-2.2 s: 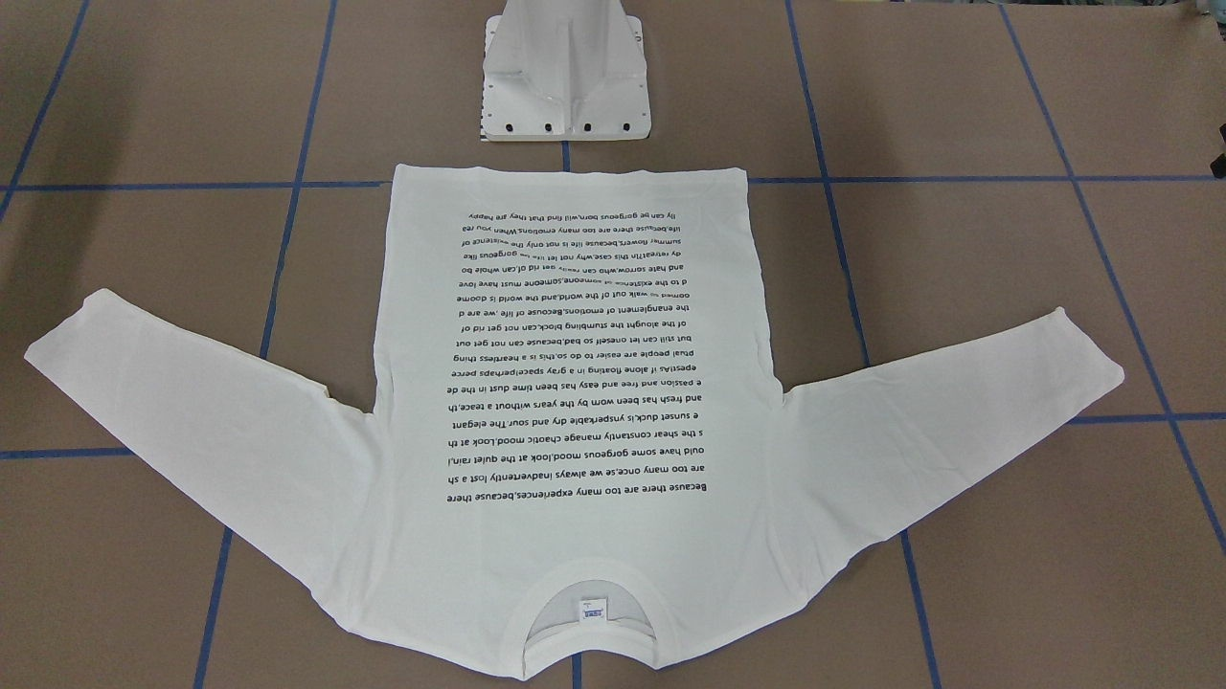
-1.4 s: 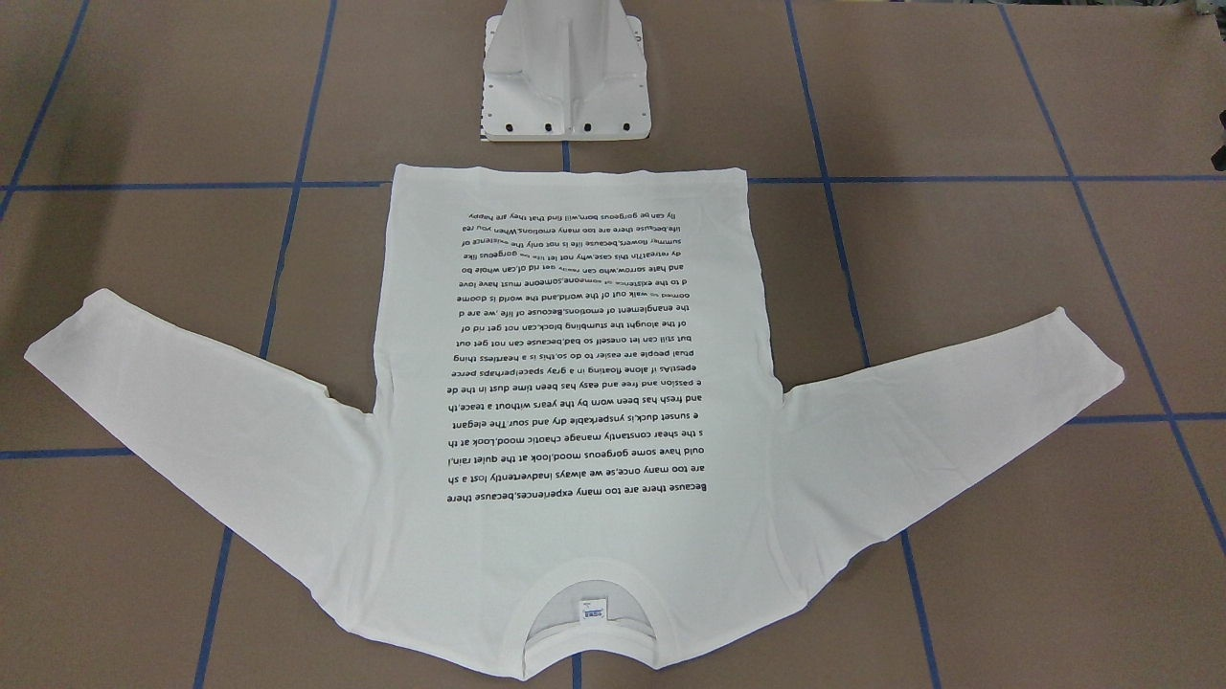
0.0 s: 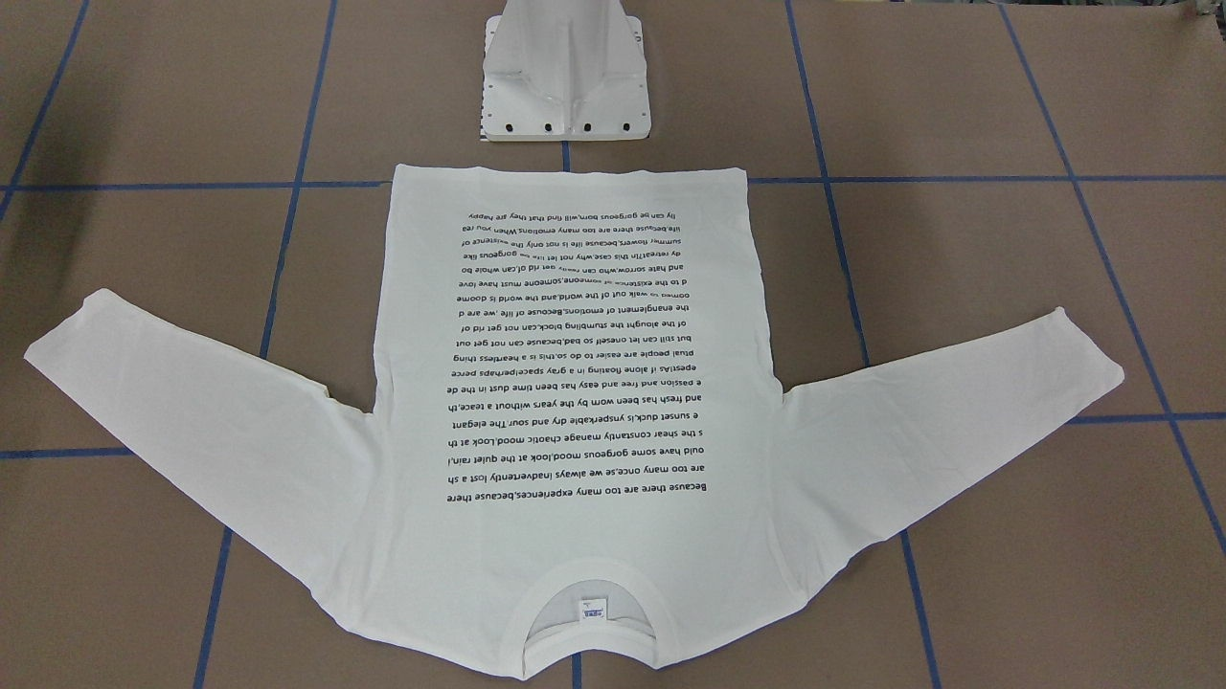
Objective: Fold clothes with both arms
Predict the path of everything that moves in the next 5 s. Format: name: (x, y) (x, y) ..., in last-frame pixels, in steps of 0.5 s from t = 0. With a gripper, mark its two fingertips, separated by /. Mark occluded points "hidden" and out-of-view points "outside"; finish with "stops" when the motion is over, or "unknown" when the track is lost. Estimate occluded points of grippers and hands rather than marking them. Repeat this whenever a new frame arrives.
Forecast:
robot's right gripper: outside (19, 341)/outside (54, 343)/outside (69, 362)/(5, 367) (67, 360)/(11, 365) (67, 357)/(16, 362) (68, 356)/(20, 361) (59, 357)/(32, 359) (49, 354)/(47, 355) (40, 337)/(38, 337) (115, 340)/(113, 340)

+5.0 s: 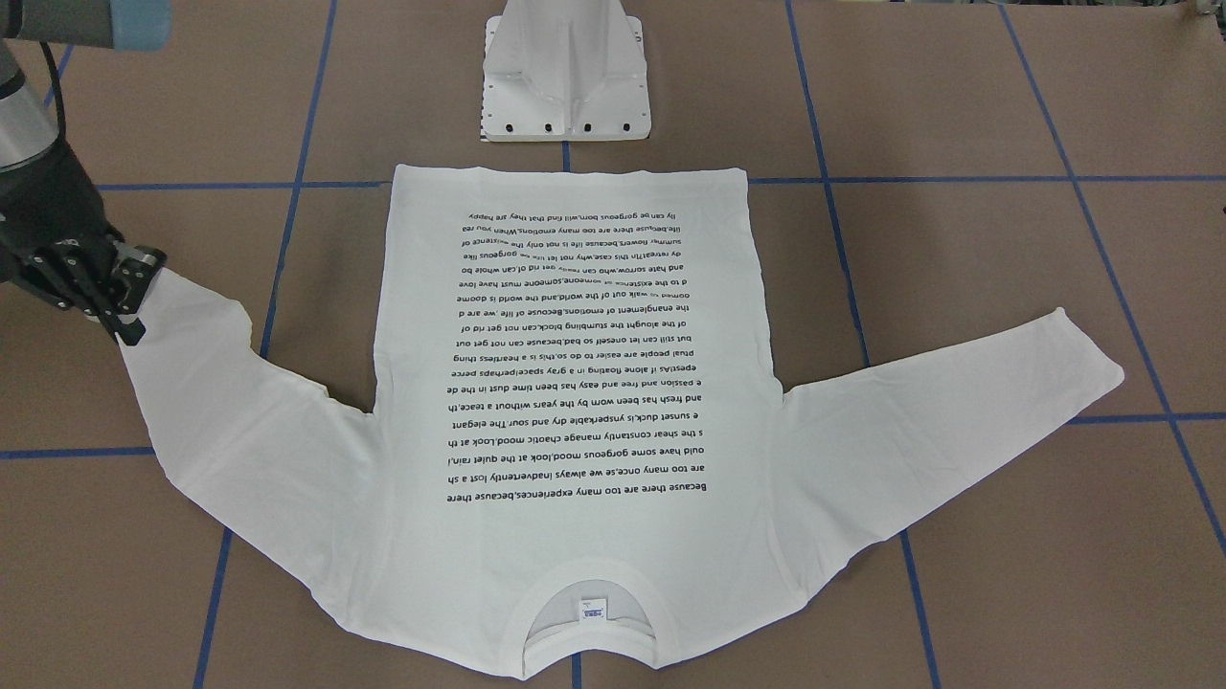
white long-sleeved printed shirt: (579, 427) (601, 430) (621, 433) stops
robot's left gripper: outside outside outside outside outside outside outside outside/(1174, 241) (1213, 302)/(1138, 268) (1141, 315)/(1077, 281) (1107, 320)/(1050, 287)
robot's right gripper: (130, 340)/(128, 340) (338, 341)/(336, 341) (578, 411)/(576, 410) (692, 418)/(690, 418) (727, 395)/(722, 394) (770, 410)/(698, 399) (705, 433)/(612, 416) (472, 408)/(373, 410) (246, 317)/(145, 338) (205, 295)/(104, 317) (201, 297)/(100, 318)

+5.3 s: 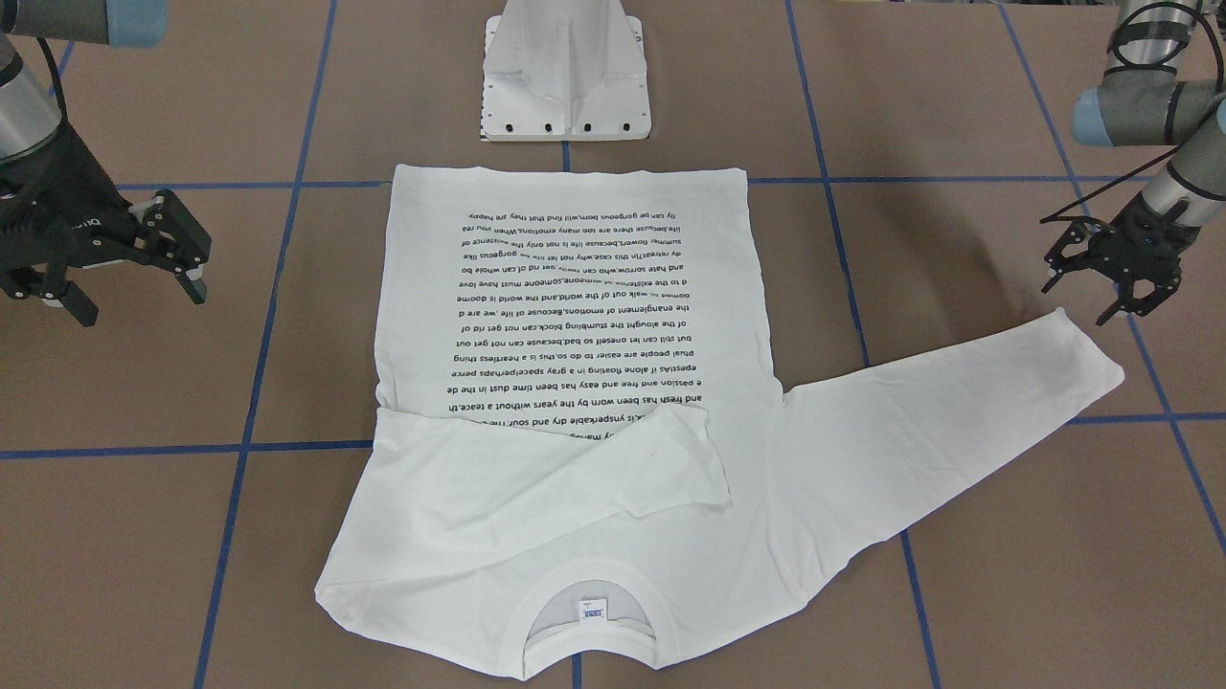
white long-sleeved printed shirt: (626, 433) (626, 433) (626, 433) (626, 433) (626, 433) (626, 433) (626, 433) (626, 434) (617, 434) (592, 432) (578, 431)
robot's left gripper: (1098, 322)/(1045, 290) (1079, 320)/(1044, 299) (1076, 323)/(1042, 302) (1071, 338)/(1038, 317) (1064, 338)/(1042, 324) (1056, 330)/(1055, 329) (1099, 336)/(1098, 335) (1110, 330)/(1108, 330) (1004, 358)/(1002, 357) (776, 374)/(774, 373) (589, 384)/(588, 384)
robot's right gripper: (200, 299)/(100, 319) (199, 300)/(98, 320) (198, 301)/(97, 320) (198, 301)/(97, 320) (198, 300)/(97, 320) (200, 300)/(99, 319) (199, 300)/(99, 319) (197, 302)/(97, 320) (196, 303)/(97, 321) (190, 306)/(90, 322) (176, 311)/(74, 325)

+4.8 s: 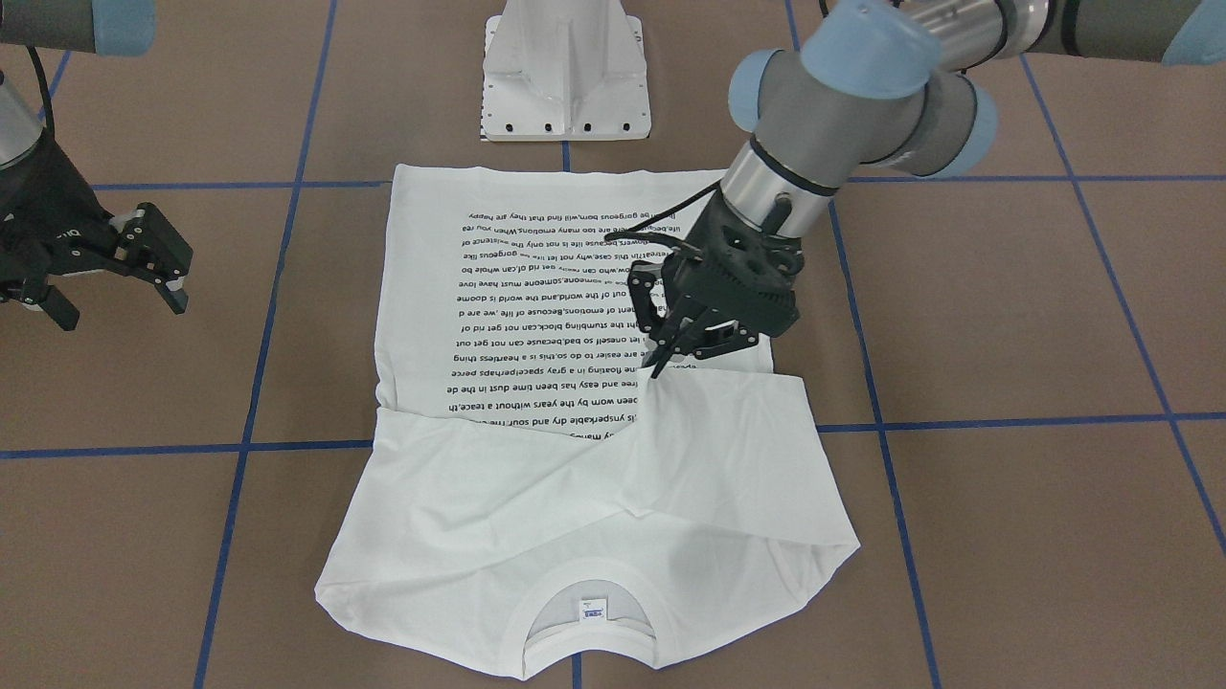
robot's left gripper: (656, 372)/(654, 372) (552, 380)/(551, 379) (501, 344)/(498, 342) (547, 348)/(503, 325) (613, 341)/(545, 307) (672, 326)/(600, 290) (802, 370)/(728, 325) (889, 388)/(813, 340) (900, 389)/(823, 340) (909, 390)/(832, 342) (915, 389)/(838, 343)
robot's right gripper: (182, 308)/(81, 324) (174, 315)/(73, 328) (174, 324)/(74, 335) (206, 329)/(108, 341) (240, 322)/(145, 335) (273, 314)/(180, 329) (392, 310)/(307, 320) (534, 336)/(456, 335) (604, 381)/(540, 376) (602, 406)/(551, 402) (593, 404)/(550, 402)

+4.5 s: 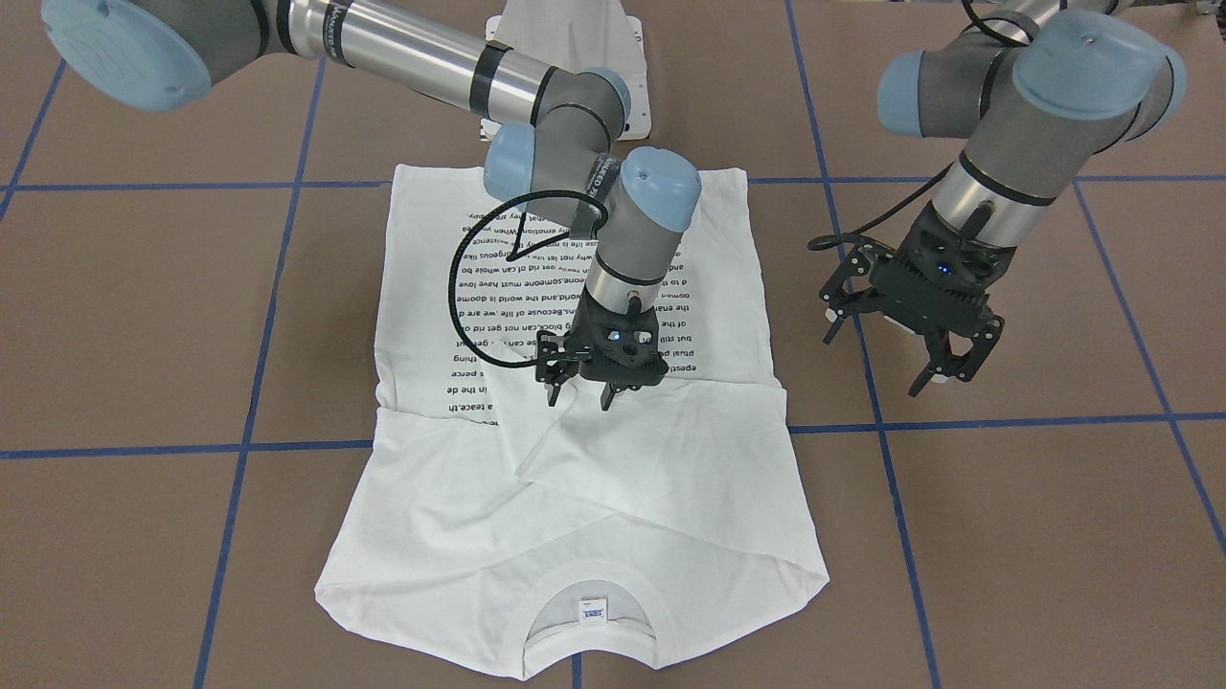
robot's right gripper: (602, 406)/(551, 402) (593, 404)/(550, 402) (575, 404)/(549, 403) (552, 399)/(550, 399) (517, 398)/(517, 398) (531, 394)/(522, 393) (583, 393)/(550, 391) (580, 393)/(550, 391) (565, 394)/(559, 394) (522, 405)/(521, 405) (429, 395)/(428, 395)

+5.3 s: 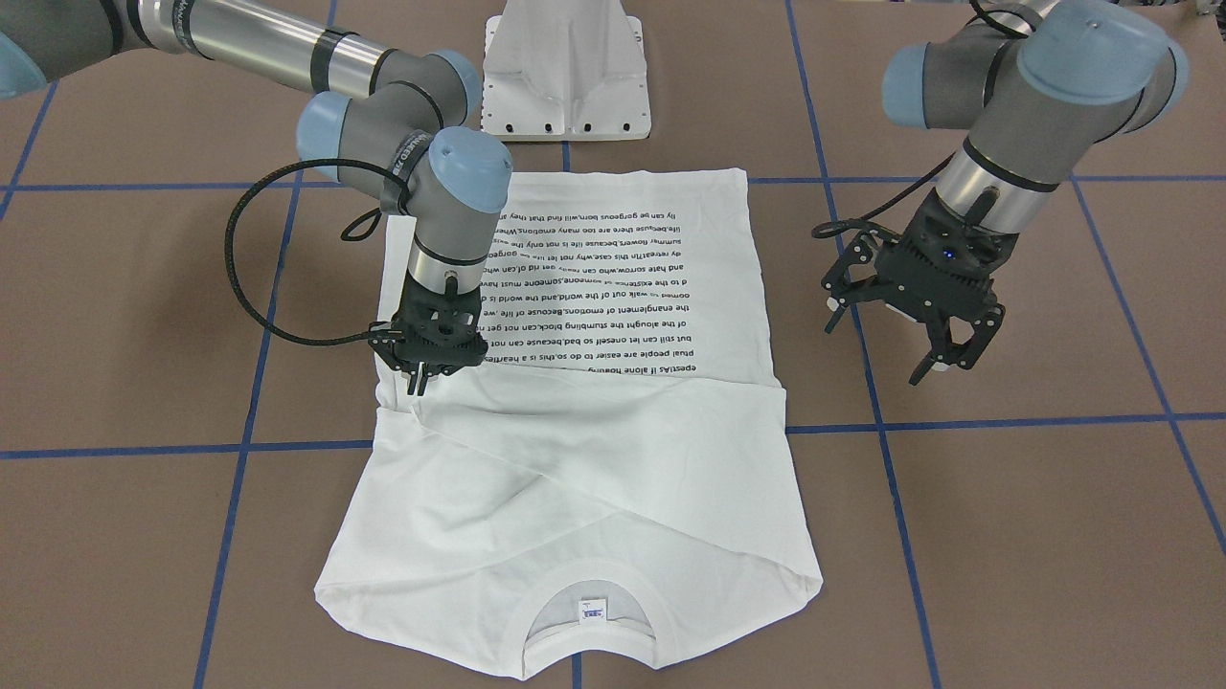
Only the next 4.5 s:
robot's left gripper: (910, 378)/(833, 332) (903, 363)/(825, 321) (838, 257)/(767, 229) (766, 185)/(705, 172) (763, 183)/(707, 177) (759, 185)/(706, 180) (754, 185)/(709, 181) (753, 186)/(713, 183) (747, 186)/(716, 184) (729, 184)/(728, 184)
robot's right gripper: (418, 391)/(412, 391) (470, 358)/(416, 357) (455, 216)/(382, 218) (447, 146)/(381, 147) (426, 151)/(363, 155) stops

